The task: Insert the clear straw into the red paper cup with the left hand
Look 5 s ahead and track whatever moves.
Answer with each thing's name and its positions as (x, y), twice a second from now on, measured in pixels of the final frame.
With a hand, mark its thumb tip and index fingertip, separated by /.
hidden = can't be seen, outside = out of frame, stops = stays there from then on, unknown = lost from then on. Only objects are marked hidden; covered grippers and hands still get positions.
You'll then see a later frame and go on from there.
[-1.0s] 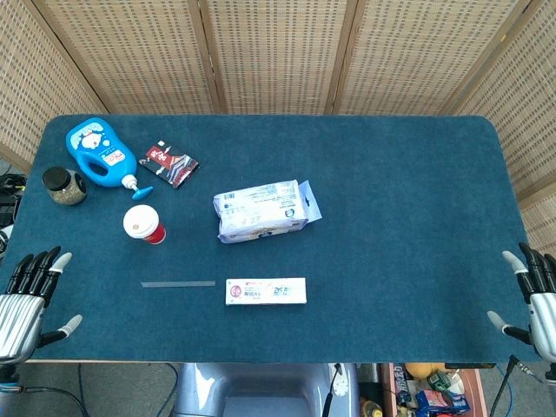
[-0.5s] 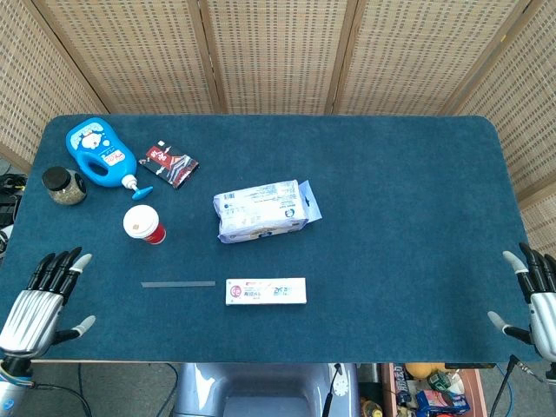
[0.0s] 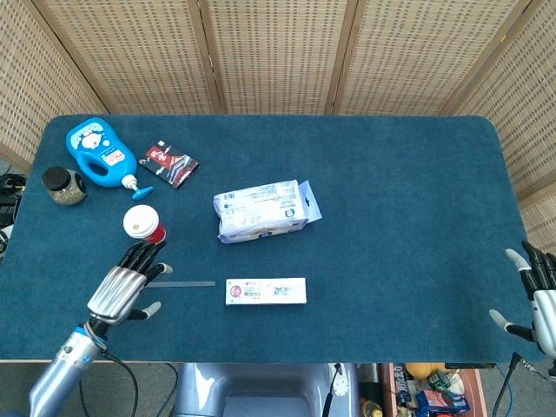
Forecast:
clear straw: (178, 284) (178, 284) (178, 284) (178, 284) (178, 284) (179, 281) (185, 276) (179, 255) (146, 220) (120, 208) (119, 207)
left robot hand: (159, 304)/(170, 270) (191, 290)/(199, 269) (206, 288)/(210, 273) (207, 288)/(210, 275) (207, 288)/(210, 277) (208, 287)/(210, 280) (213, 282)/(214, 277) (199, 261)/(199, 256) (151, 219)/(150, 214) (119, 199)/(117, 194) (116, 196)/(113, 191)
right robot hand: (491, 312)/(507, 251) (492, 311)/(509, 250) (492, 311)/(509, 249) (489, 311)/(505, 250) (487, 312)/(503, 250) (487, 312)/(502, 250) (485, 313)/(499, 251) (483, 313)/(495, 252) (484, 311)/(496, 250) stops

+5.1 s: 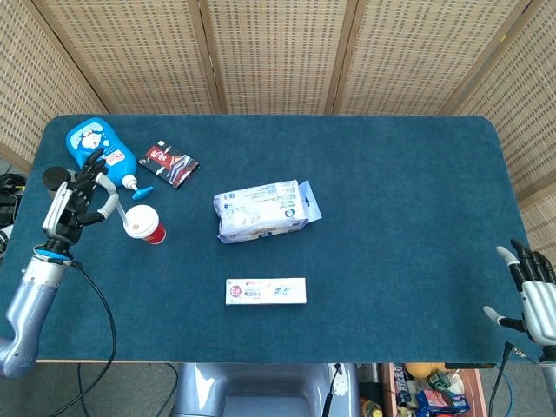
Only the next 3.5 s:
clear straw: (120, 208) (126, 211) (127, 212) (128, 213) (132, 216) (134, 221) (137, 225) (137, 228)
left robot hand: (116, 196)/(114, 191) (121, 199)/(118, 193) (122, 199)/(119, 194) (124, 200)/(121, 195) (128, 202)/(125, 198) (129, 207)/(127, 202) (131, 211)/(127, 194) (119, 231)/(96, 175)

